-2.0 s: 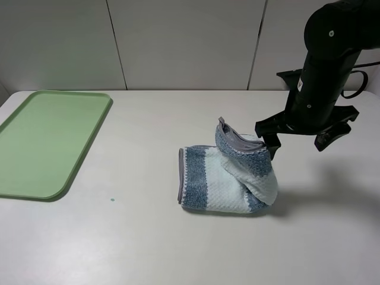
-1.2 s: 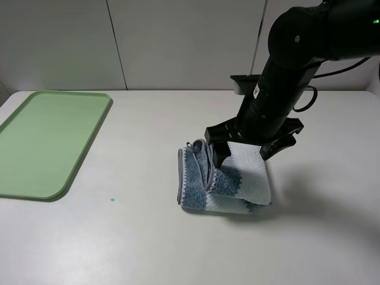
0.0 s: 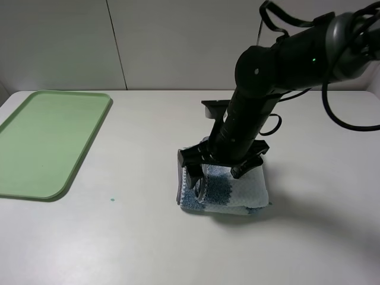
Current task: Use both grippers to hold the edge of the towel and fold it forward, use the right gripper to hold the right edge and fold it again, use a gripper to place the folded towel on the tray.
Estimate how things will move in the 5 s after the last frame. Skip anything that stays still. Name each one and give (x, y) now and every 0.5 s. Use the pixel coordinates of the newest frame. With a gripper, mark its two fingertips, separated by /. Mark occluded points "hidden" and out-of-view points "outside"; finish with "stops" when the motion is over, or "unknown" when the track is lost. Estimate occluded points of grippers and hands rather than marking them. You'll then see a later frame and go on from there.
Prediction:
right gripper: (191, 188)/(235, 178) (205, 159)/(256, 147) (259, 151)/(314, 129) (335, 136)/(370, 118) outside outside outside outside outside outside outside

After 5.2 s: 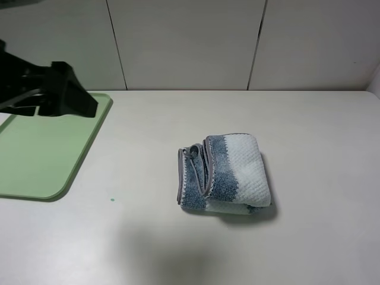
blue and white striped towel: (225, 175) (225, 175) (225, 175) (225, 175) (225, 175) (225, 175) (226, 176) (228, 176) (227, 175) (220, 171) (204, 161)
left gripper: (32, 114)/(96, 113) (104, 122)/(160, 118) (146, 141)/(201, 135) (163, 159)/(214, 151) (169, 166)/(218, 159) (168, 176)/(216, 173) (171, 181)/(216, 177) (179, 182)/(218, 178) (191, 181)/(211, 178) (195, 174)/(203, 173) (182, 157)/(190, 157)

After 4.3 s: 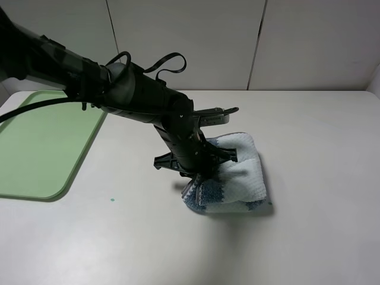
blue and white striped towel: (226, 175) (210, 164) (194, 154) (168, 142) (136, 131) (100, 121) (66, 120) (48, 127) (37, 133) (36, 140) (36, 140)
left gripper: (199, 180)/(207, 179) (187, 163)/(194, 163) (174, 147)/(182, 147) (152, 131)/(160, 132) (121, 119)/(129, 120) (86, 110)/(94, 111) (51, 111)/(58, 112) (29, 123)/(37, 124) (13, 129)/(29, 129) (0, 130)/(39, 127) (0, 125)/(34, 122)

